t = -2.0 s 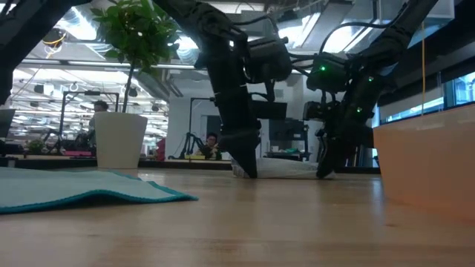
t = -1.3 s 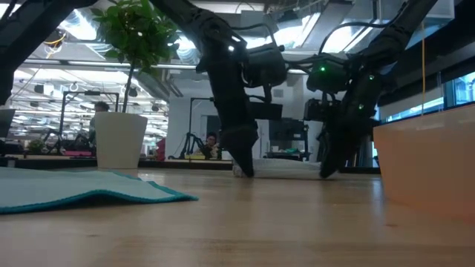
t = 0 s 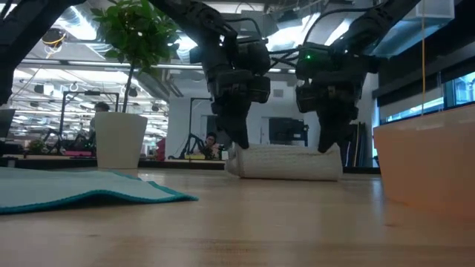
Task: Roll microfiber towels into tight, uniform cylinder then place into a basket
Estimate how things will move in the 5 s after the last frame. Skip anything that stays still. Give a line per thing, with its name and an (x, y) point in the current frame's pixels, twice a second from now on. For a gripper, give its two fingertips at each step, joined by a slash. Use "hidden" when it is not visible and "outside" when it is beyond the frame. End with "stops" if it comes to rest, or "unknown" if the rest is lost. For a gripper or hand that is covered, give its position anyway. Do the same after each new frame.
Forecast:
robot's left gripper: (243, 148)/(243, 148) (237, 133)/(237, 133) (243, 137)/(243, 137) (248, 138)/(248, 138) (246, 142)/(246, 142) (244, 150)/(244, 150) (247, 158)/(247, 158) (243, 147)/(243, 147) (244, 142)/(244, 142) (245, 137)/(245, 137) (247, 153)/(247, 153)
robot's right gripper: (325, 154)/(325, 155) (326, 144)/(326, 144) (319, 151)/(319, 151) (323, 149)/(323, 149) (318, 157)/(318, 157) (314, 157)/(314, 157) (315, 162)/(315, 163) (323, 153)/(323, 153) (324, 147)/(325, 147) (325, 147)/(325, 147) (321, 155)/(321, 155)

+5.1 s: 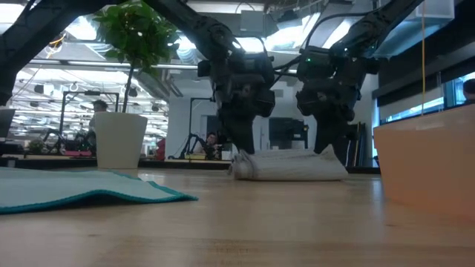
white microfiber towel: (287, 165) (286, 166) (285, 166) (290, 167) (298, 167) (301, 167) (298, 166) (291, 165) (278, 167) (266, 169) (261, 170)
robot's left gripper: (248, 154)/(248, 154) (248, 160)/(248, 160) (245, 151)/(245, 151) (240, 137)/(240, 137) (241, 152)/(241, 151) (236, 153)/(236, 150) (269, 158)/(270, 156) (258, 175)/(258, 174) (264, 173)/(264, 173) stops
robot's right gripper: (321, 155)/(321, 156) (318, 166)/(319, 166) (318, 164)/(318, 164) (326, 152)/(326, 153) (327, 154)/(327, 154) (339, 161)/(339, 162) (333, 153)/(333, 154) (317, 141)/(317, 141) (296, 141)/(296, 142) (275, 146)/(276, 146) (273, 160)/(274, 162)

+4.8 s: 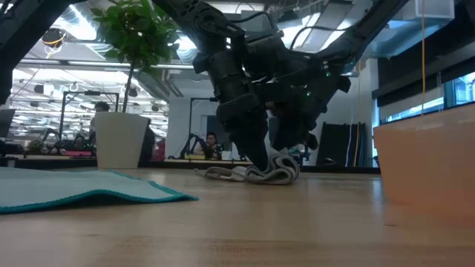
robot's left gripper: (268, 172)/(268, 172) (269, 173)/(269, 172) (259, 152)/(260, 150) (249, 99)/(250, 97) (227, 77)/(229, 75) (224, 78)/(225, 76) (223, 78)/(225, 77) (224, 78)/(225, 77) (224, 78)/(225, 77) (219, 92)/(220, 90) (212, 101)/(213, 100)
robot's right gripper: (272, 154)/(272, 154) (272, 158)/(275, 162) (271, 156)/(277, 164) (273, 157)/(279, 166) (280, 156)/(291, 168) (277, 132)/(287, 142) (297, 126)/(300, 137) (277, 150)/(281, 159) (272, 159)/(277, 168) (269, 161)/(278, 169) (259, 137)/(269, 146)

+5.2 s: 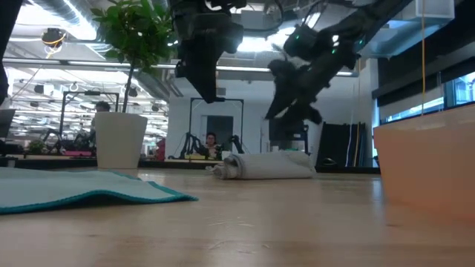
robot's left gripper: (212, 101)/(213, 100) (212, 102)/(213, 100) (214, 101)/(215, 100) (213, 101)/(214, 100) (212, 102)/(213, 100) (209, 102)/(210, 101) (210, 102)/(211, 101) (220, 113)/(220, 112) (236, 128)/(236, 127) stops
robot's right gripper: (266, 119)/(274, 128) (300, 129)/(294, 133) (292, 170)/(288, 169) (291, 168)/(299, 176) (284, 135)/(289, 145) (308, 156)/(299, 155) (320, 182)/(312, 177) (319, 183)/(313, 179) (315, 181)/(314, 180) stops

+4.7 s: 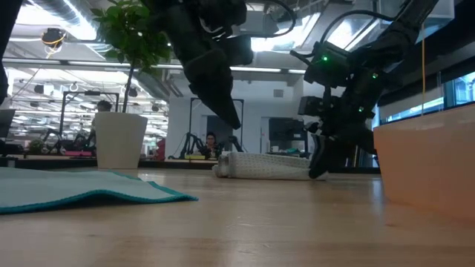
white microfiber towel: (270, 167) (270, 167) (270, 167) (271, 168) (272, 168) (275, 164) (277, 161) (277, 158) (280, 160) (282, 163) (285, 165)
robot's left gripper: (239, 126)/(239, 126) (242, 135)/(242, 135) (244, 158)/(244, 160) (241, 173)/(240, 176) (239, 188)/(239, 188) (238, 170)/(238, 170) (240, 140)/(240, 140) (242, 143)/(242, 143) (246, 149)/(246, 149) (248, 153)/(248, 153) (254, 159)/(254, 159)
robot's right gripper: (314, 180)/(313, 180) (314, 180)/(314, 180) (314, 180)/(314, 180) (314, 180)/(314, 180) (314, 180)/(313, 180) (322, 166)/(322, 166) (323, 151)/(323, 151) (318, 147)/(318, 147) (316, 147)/(317, 147) (317, 157)/(317, 158) (317, 162)/(317, 162)

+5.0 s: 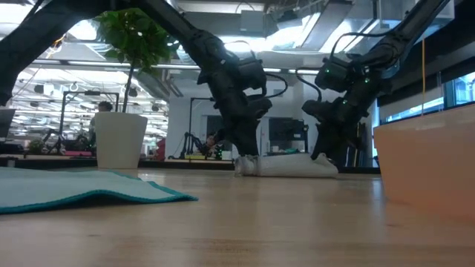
white microfiber towel: (285, 165) (283, 165) (282, 165) (281, 166) (280, 166) (278, 167) (275, 167) (272, 168) stops
robot's left gripper: (254, 159)/(254, 159) (250, 166)/(250, 166) (249, 166)/(249, 166) (249, 166)/(249, 166) (247, 168)/(250, 167) (233, 137)/(236, 135) (229, 85)/(232, 82) (224, 62)/(225, 57) stops
robot's right gripper: (317, 162)/(317, 162) (310, 159)/(313, 161) (291, 130)/(295, 137) (292, 165)/(294, 166) (292, 171)/(294, 173) (293, 172)/(295, 174) (291, 172)/(295, 176) (289, 172)/(294, 178) stops

